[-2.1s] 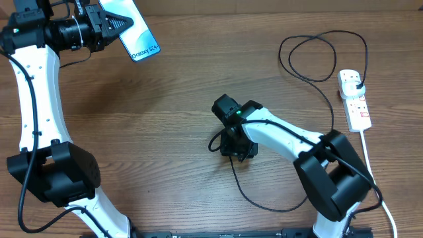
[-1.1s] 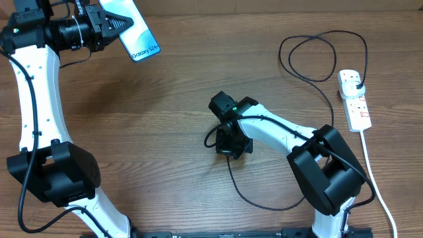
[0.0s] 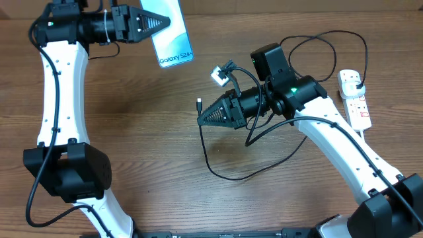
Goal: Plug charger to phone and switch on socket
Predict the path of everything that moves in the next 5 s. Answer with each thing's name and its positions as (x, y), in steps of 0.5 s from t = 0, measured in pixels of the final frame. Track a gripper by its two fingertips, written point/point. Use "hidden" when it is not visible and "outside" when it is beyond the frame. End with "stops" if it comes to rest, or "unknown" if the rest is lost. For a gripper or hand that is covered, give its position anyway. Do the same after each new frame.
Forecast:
blue-screen Galaxy smartphone: (167, 27) (183, 31) (190, 33) (194, 35) stops
robot's left gripper: (171, 22)/(171, 22) (190, 28)/(190, 28) (198, 31)/(198, 31) (202, 32)/(202, 32) stops
robot's right gripper: (200, 121)/(200, 121) (197, 113)/(197, 113) (201, 102)/(201, 102) (200, 99)/(200, 99) (201, 100)/(201, 100) (200, 98)/(200, 98) (200, 97)/(200, 97) (203, 96)/(203, 96) (204, 95)/(204, 95) (206, 88)/(206, 88) (205, 85)/(205, 85)

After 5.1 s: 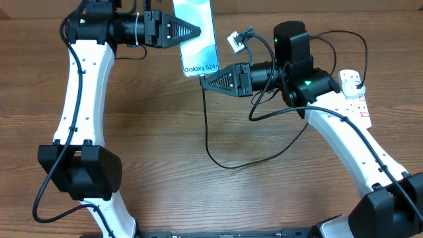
blue-screen Galaxy smartphone: (196, 36) (192, 62) (206, 91) (215, 106) (213, 103) (212, 104) stops
black charging cable: (290, 94) (289, 102) (289, 111) stops
robot's left gripper: (203, 33)/(203, 33) (193, 56)/(193, 56) (208, 90)/(208, 90) (216, 102)/(216, 102) (210, 101)/(213, 100) (197, 102)/(219, 95) (165, 90)/(191, 84) (127, 27)/(164, 23) (123, 30)/(159, 26) stops
robot's right gripper: (205, 85)/(206, 84) (217, 93)/(233, 98) (243, 92)/(264, 102) (244, 93)/(265, 103) (244, 95)/(266, 105) (251, 102)/(276, 112) (269, 105)/(295, 120) (287, 98)/(312, 116) (291, 87)/(317, 104) (312, 60)/(342, 77) (380, 65)/(409, 87)

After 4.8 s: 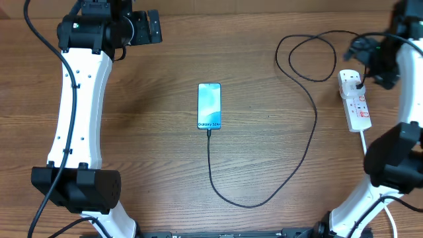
robot's right gripper: (351, 61)/(379, 81) (421, 82)/outside (387, 91)/(413, 113) (367, 103)/(389, 124) (367, 99)/(388, 120) (366, 100)/(387, 122) (366, 99)/(387, 121) (366, 99)/(386, 121) (364, 98)/(385, 119) (360, 101)/(382, 122) (358, 106)/(379, 128)

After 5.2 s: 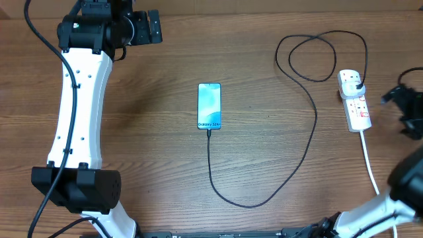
robot's right gripper: (382, 103)/(403, 129) (371, 93)/(403, 119) (351, 131)/(388, 154) (333, 140)/(366, 161) (333, 133)/(366, 152) (331, 132)/(364, 150) (331, 129)/(364, 147) (328, 125)/(363, 135) (298, 136)/(333, 123) (285, 142)/(317, 125) (287, 139)/(320, 125)

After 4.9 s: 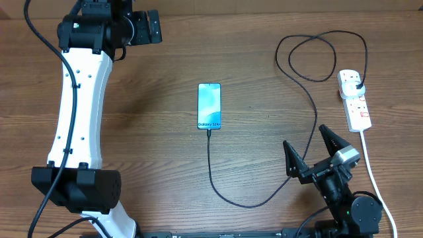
robot's left gripper: (122, 30)/(158, 26) (122, 30)/(159, 26) (122, 30)/(159, 26) (122, 30)/(159, 26) (122, 30)/(159, 26) (122, 30)/(159, 26) (103, 62)/(142, 57) (87, 160)/(126, 150) (102, 144)/(139, 141) (102, 134)/(141, 135) (105, 139)/(141, 137)

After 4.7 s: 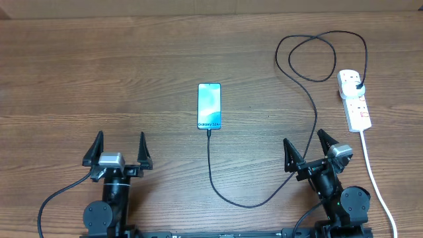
robot's left gripper: (102, 133)/(141, 133) (102, 142)/(137, 137) stops

